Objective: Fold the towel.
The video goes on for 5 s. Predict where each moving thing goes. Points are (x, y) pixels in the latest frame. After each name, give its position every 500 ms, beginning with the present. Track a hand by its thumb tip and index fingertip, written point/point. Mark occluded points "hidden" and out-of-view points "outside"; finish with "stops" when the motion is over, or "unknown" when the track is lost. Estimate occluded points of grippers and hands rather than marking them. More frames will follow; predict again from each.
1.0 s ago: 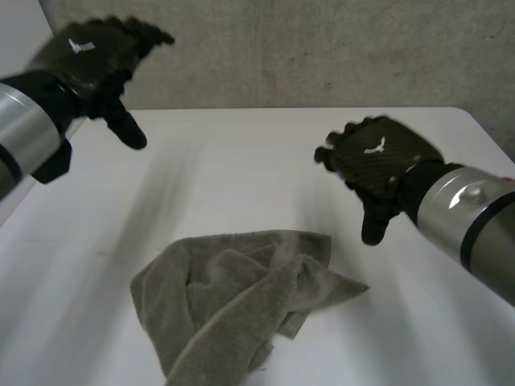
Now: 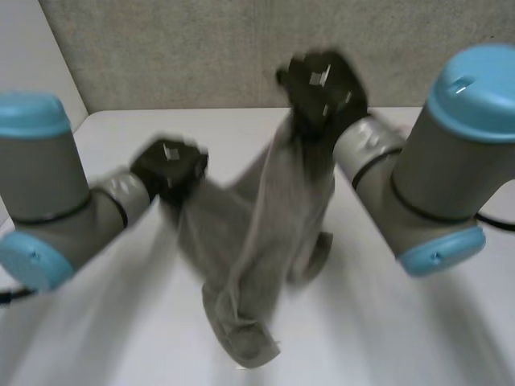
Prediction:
gray towel: (251, 229) (253, 165) (310, 269) (307, 271) (304, 269) (296, 253) (296, 229) (288, 230) (280, 231) (277, 229) (272, 211)
left robot hand: (183, 211)/(204, 178) (172, 168)/(194, 143) (231, 307)/(267, 263) (174, 259)/(207, 206) (163, 241)/(195, 192) (172, 240)/(205, 193) (213, 240)/(240, 194) (196, 250)/(220, 211) (179, 259)/(201, 227) (167, 249)/(189, 215) (148, 210)/(172, 172)
right robot hand: (308, 141)/(293, 117) (342, 220)/(312, 192) (403, 268)/(352, 209) (316, 267)/(273, 214) (271, 270)/(231, 228) (274, 214)/(248, 190) (324, 172)/(300, 143) (349, 225)/(321, 189) (373, 279)/(341, 234) (381, 281)/(356, 239) (396, 240)/(380, 204)

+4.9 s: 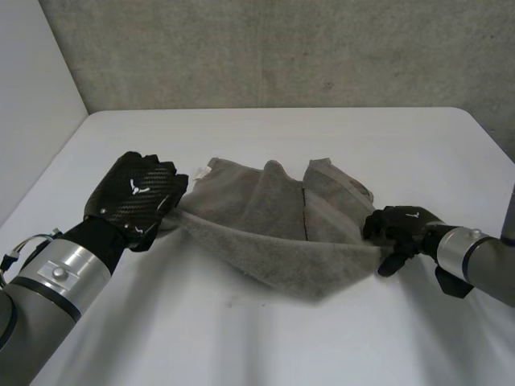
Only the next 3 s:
gray towel: (275, 227) (257, 150) (277, 116) (306, 94) (323, 103) (332, 134) (338, 153)
left robot hand: (158, 237)/(181, 199) (110, 100)/(136, 60) (99, 56)/(120, 20) (96, 36)/(112, 6) (137, 79)/(154, 44) (208, 163)/(230, 117) (250, 214)/(275, 161)
right robot hand: (384, 273)/(366, 235) (444, 110)/(434, 83) (446, 66)/(436, 43) (433, 51)/(422, 33) outside outside outside

